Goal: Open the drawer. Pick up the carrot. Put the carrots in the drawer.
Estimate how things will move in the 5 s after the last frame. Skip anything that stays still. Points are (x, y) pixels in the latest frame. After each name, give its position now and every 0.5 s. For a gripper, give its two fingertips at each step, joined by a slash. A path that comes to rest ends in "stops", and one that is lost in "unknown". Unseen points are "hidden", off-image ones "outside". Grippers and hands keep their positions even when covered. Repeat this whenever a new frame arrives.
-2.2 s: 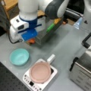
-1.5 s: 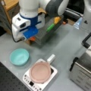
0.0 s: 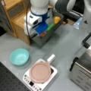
orange toy carrot: (42, 34) (43, 33) (44, 32) (44, 31) (45, 30) (44, 30) (43, 31) (42, 33) stops
gripper: (37, 33)/(41, 31) (38, 32)/(42, 30) (38, 32)/(43, 29) (40, 31)/(44, 28) (41, 30)/(45, 27) (40, 29)/(44, 27) (39, 30)/(45, 26) (38, 31)/(46, 25) (39, 29)/(48, 24) (41, 28)/(52, 25) (41, 27)/(53, 26)

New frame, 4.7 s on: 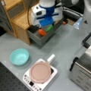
gripper: (41, 28)/(52, 25) (42, 26)/(53, 25) (44, 26)/(56, 27) (47, 27)/(58, 29) (49, 27)/(60, 31) (52, 27)/(62, 31) (53, 27)/(63, 31) (55, 28)/(65, 33) (56, 32)/(66, 37) (55, 32)/(65, 36) (54, 31)/(63, 36)

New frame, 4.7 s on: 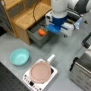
orange toy carrot: (42, 32) (41, 32) (39, 31) (38, 29) (37, 28) (36, 28) (36, 28) stops
gray fabric drawer: (45, 28) (44, 27) (43, 27) (42, 26) (41, 25) (40, 25) (39, 25) stops
gripper: (55, 31)/(65, 36) (53, 30)/(62, 35) (52, 29)/(60, 34) (51, 27)/(59, 32) (49, 25)/(57, 30) (47, 23)/(55, 29) (47, 24)/(55, 29) (46, 24)/(55, 29) (47, 24)/(56, 29) (47, 23)/(57, 29) (43, 20)/(53, 25)

